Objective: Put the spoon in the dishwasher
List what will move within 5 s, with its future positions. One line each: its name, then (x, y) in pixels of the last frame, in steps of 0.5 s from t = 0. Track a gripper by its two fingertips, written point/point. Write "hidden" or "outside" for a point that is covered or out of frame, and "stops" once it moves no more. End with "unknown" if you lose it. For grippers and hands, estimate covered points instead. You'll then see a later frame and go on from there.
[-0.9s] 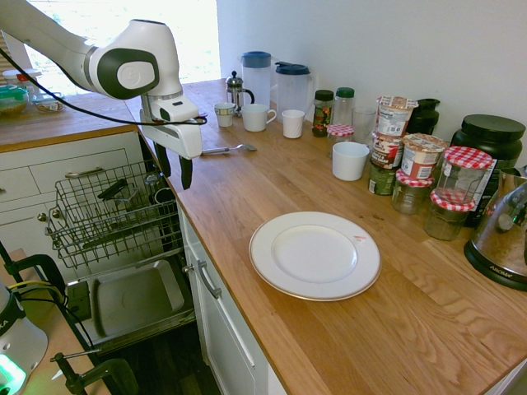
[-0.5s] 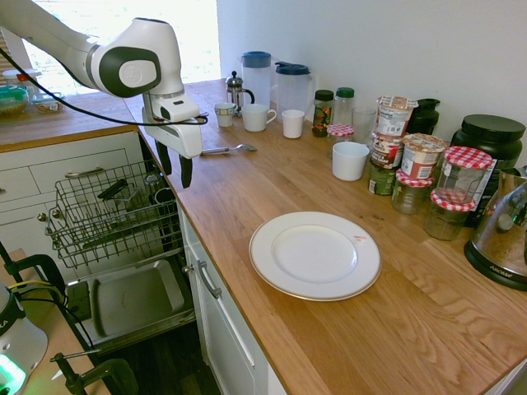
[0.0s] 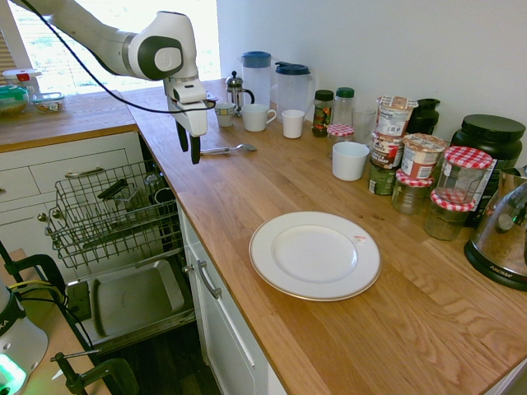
metal spoon: (228, 150) (228, 150) (228, 150) (228, 150) (228, 150) (228, 150) (226, 152) (182, 152) (137, 152) (95, 154) (99, 182)
gripper: (198, 161)/(189, 150) (217, 145)/(212, 134) (231, 152)/(229, 142) (232, 155)/(232, 145) (234, 156)/(234, 147) (236, 154)/(236, 149) (235, 153)/(234, 152) (203, 144)/(203, 144) (126, 144)/(126, 144) (105, 156)/(105, 156) (95, 185)/(95, 185)

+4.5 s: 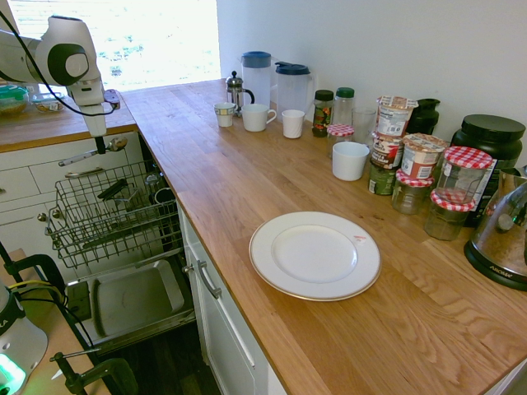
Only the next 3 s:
metal spoon: (95, 152) (99, 180) (103, 207) (106, 233) (109, 234) stops
gripper: (104, 154)/(104, 154) (95, 183)/(95, 183) (106, 209)/(106, 209) (110, 226)/(110, 226) (114, 225)/(114, 225) (115, 227)/(115, 222) (109, 206)/(109, 197)

